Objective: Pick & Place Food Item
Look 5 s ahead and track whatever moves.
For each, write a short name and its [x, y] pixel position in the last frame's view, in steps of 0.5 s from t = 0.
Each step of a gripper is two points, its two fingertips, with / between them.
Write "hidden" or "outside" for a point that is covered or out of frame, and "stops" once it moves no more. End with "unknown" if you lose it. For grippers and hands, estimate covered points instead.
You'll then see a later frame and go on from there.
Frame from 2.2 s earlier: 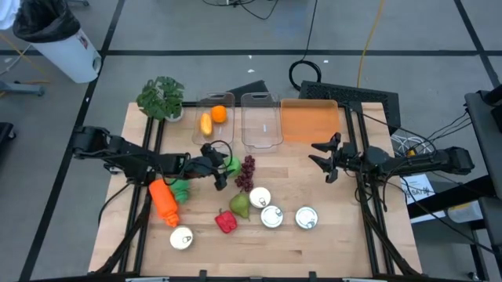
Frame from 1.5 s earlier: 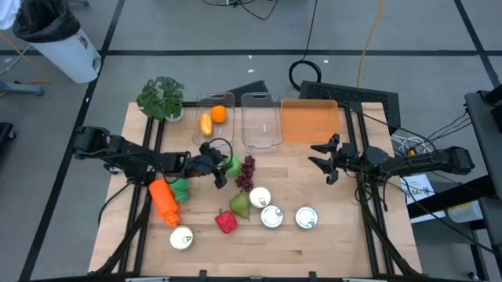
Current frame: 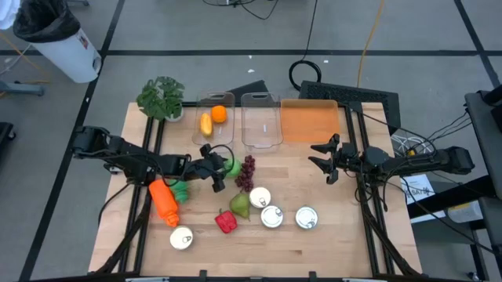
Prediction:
robot's left gripper: [229, 161]/[232, 170] [229, 162]/[232, 170] [230, 166]/[231, 168] [232, 165]/[234, 167] [230, 161]/[233, 167] [232, 159]/[235, 165] [230, 159]/[233, 165] [230, 160]/[233, 166] [232, 162]/[235, 167] [234, 164]/[234, 165] [234, 159]/[234, 159]

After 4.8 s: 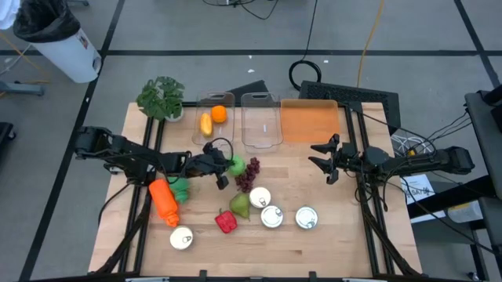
green apple: [236, 164] [231, 150] [223, 134] [217, 121] [220, 123] [221, 125] stops
robot's left gripper: [234, 162]/[234, 162] [232, 154]/[232, 154] [215, 125]/[215, 125] [215, 119]/[216, 119] [220, 120]/[220, 120] [220, 121]/[220, 121] [219, 120]/[221, 121] [219, 120]/[221, 121] [216, 116]/[223, 120] [217, 111]/[222, 116] [211, 118]/[213, 125]

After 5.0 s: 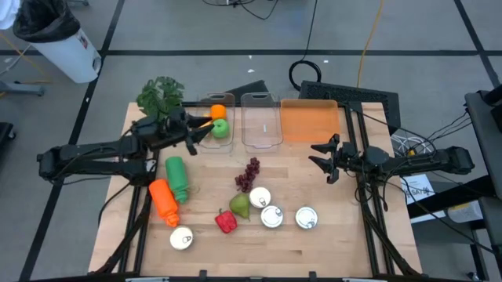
robot's left gripper: [211, 118]/[213, 125] [211, 137]/[210, 145] [224, 162]/[222, 171] [206, 158]/[204, 168] [202, 150]/[202, 159] [191, 146]/[192, 155] [183, 141]/[184, 150] [188, 144]/[189, 153] [192, 148]/[193, 156] [195, 152]/[195, 160] [196, 154]/[196, 162]

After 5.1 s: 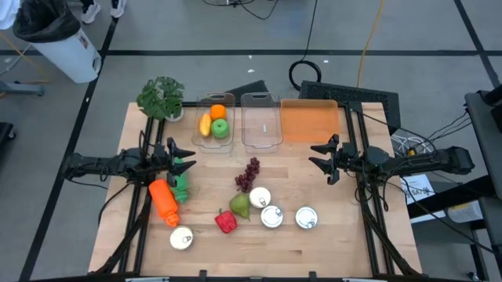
robot's left gripper: [196, 154]/[196, 162] [196, 154]/[196, 162] [196, 153]/[196, 162] [196, 164]/[195, 173] [196, 169]/[193, 179] [196, 167]/[193, 176] [196, 165]/[193, 173] [198, 156]/[198, 162] [210, 176]/[210, 184] [223, 197]/[223, 206] [222, 206]/[224, 214]

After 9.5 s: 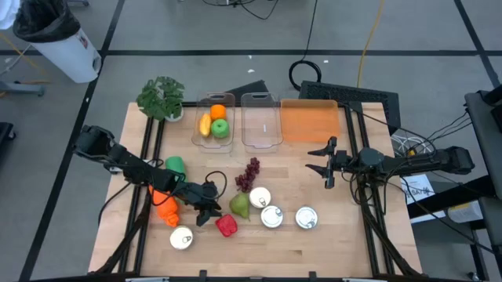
robot's left gripper: [222, 210]/[222, 216] [222, 211]/[222, 212] [224, 208]/[224, 208] [225, 201]/[225, 201] [231, 208]/[231, 208] [235, 227]/[237, 231] [230, 227]/[247, 232] [216, 234]/[236, 232] [213, 226]/[232, 224] [210, 225]/[227, 226] [212, 219]/[226, 222]

